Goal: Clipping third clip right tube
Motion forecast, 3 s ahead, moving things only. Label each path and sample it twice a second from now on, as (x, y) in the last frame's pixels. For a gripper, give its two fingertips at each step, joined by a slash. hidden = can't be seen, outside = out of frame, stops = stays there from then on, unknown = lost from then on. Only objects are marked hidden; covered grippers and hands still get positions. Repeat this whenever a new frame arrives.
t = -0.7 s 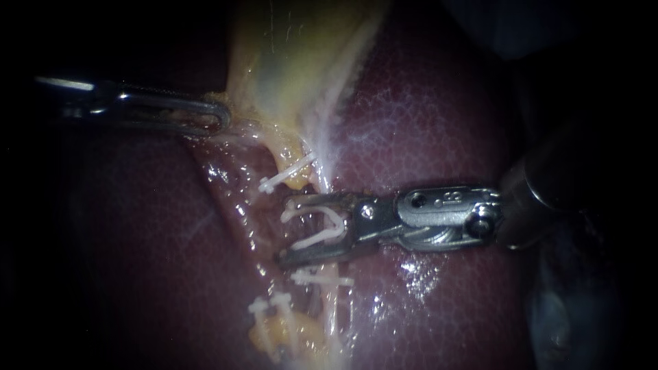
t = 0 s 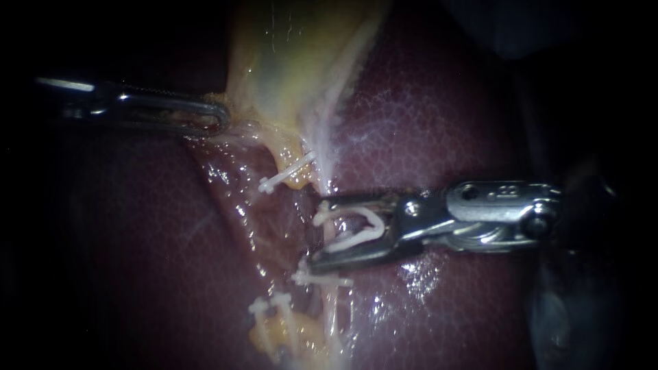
white surgical clip: (350, 226) (362, 216) (362, 208) (346, 205) (329, 201) (315, 196) (306, 189)
right gripper (clip applier): (321, 203)/(311, 265) (336, 196)/(326, 245) (336, 191)/(328, 231) (316, 189)/(312, 228) (295, 186)/(295, 225) (278, 185)/(279, 214) (267, 186)/(268, 197)

